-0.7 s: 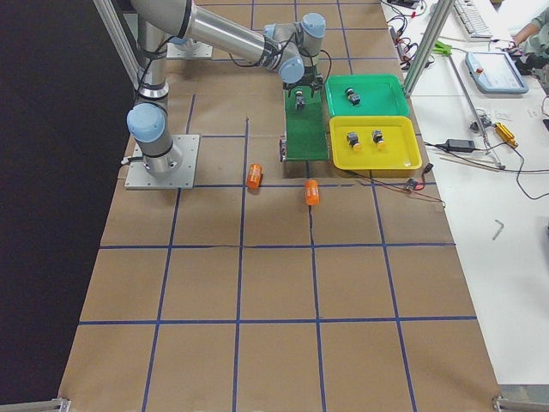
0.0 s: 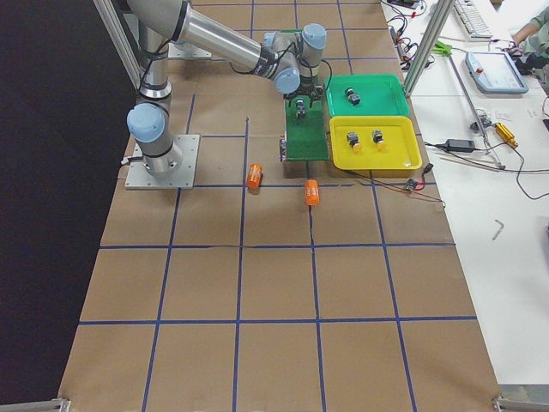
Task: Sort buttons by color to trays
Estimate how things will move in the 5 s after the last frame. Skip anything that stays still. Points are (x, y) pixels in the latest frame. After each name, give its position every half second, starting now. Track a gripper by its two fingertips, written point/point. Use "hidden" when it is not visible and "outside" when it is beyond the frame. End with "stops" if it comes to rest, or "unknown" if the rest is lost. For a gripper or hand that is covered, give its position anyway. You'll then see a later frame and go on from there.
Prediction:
black push button with green cap: (300, 109) (305, 112) (316, 112) (338, 104) (359, 96) (373, 92) stops
robot's right gripper: (289, 106)/(309, 107) (296, 115)/(304, 115) (308, 107)/(316, 106) (337, 91)/(345, 90) (366, 87)/(373, 84) (365, 87)/(375, 84) (351, 73)/(373, 71) (328, 62)/(348, 71) (307, 64)/(320, 80) (305, 62)/(314, 79) (289, 54)/(291, 71)

